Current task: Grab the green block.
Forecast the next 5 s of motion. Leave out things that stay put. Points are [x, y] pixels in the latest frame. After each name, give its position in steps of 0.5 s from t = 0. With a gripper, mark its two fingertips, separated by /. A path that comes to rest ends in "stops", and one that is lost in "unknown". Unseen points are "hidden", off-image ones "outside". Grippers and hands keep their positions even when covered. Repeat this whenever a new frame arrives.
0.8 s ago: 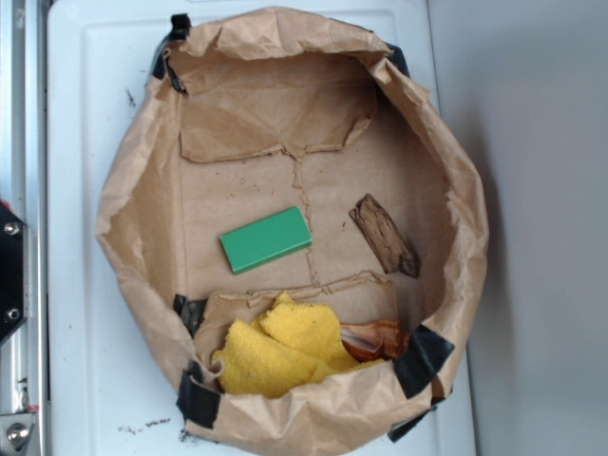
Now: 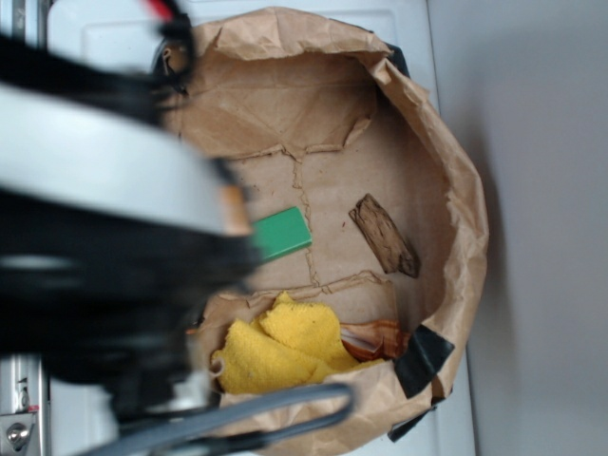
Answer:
robot's right gripper: [121, 192]/[136, 335] [328, 211]/[341, 316] [336, 204]/[347, 305] [337, 206]/[348, 306] [297, 179]/[317, 268] [295, 176]/[321, 259] [259, 164]/[285, 243] [232, 182]/[261, 257] [236, 203]/[268, 278] [248, 221]/[281, 295] [257, 245]/[278, 295]

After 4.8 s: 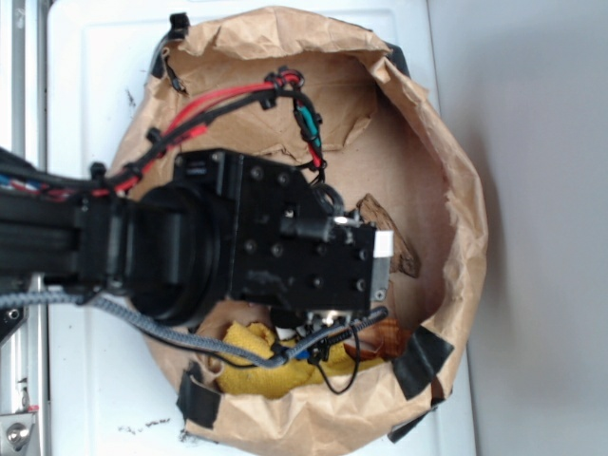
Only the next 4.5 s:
robot's right gripper: [253, 234]/[279, 299] [256, 253]/[275, 302] [236, 213]/[263, 289] [232, 210]/[260, 287] [237, 212]/[264, 289] [243, 217]/[270, 295] [243, 218]/[271, 295] [249, 193]/[275, 266] [258, 188]/[283, 252] [249, 197]/[273, 250]

